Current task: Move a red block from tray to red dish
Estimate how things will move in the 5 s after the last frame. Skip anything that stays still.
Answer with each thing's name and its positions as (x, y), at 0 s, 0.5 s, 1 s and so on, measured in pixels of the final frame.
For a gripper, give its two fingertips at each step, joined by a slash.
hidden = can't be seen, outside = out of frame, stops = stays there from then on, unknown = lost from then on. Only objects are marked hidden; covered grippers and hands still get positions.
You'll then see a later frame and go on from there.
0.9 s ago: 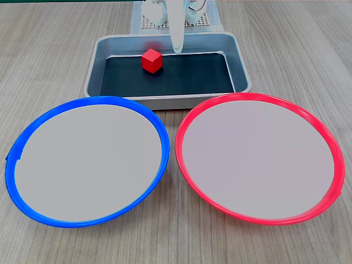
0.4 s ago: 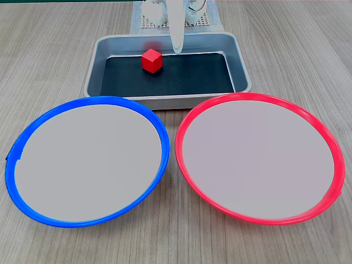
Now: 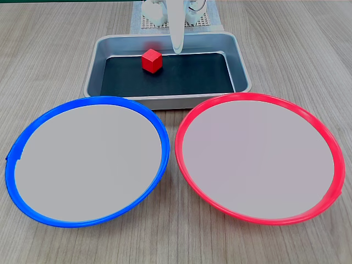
red block: (152, 61) (152, 61) (152, 61) (152, 61) (152, 61) (152, 61) (170, 66) (249, 100) (267, 164) (254, 150) (254, 150)
white robot gripper: (178, 53)/(178, 51) (178, 56)/(178, 53) (167, 44)/(172, 42) (147, 34)/(164, 26) (127, 34)/(158, 17) (133, 63)/(158, 50) (161, 71)/(181, 66) (233, 101)/(266, 106) (249, 143)/(286, 149) (239, 65)/(243, 64) (202, 59)/(204, 57)

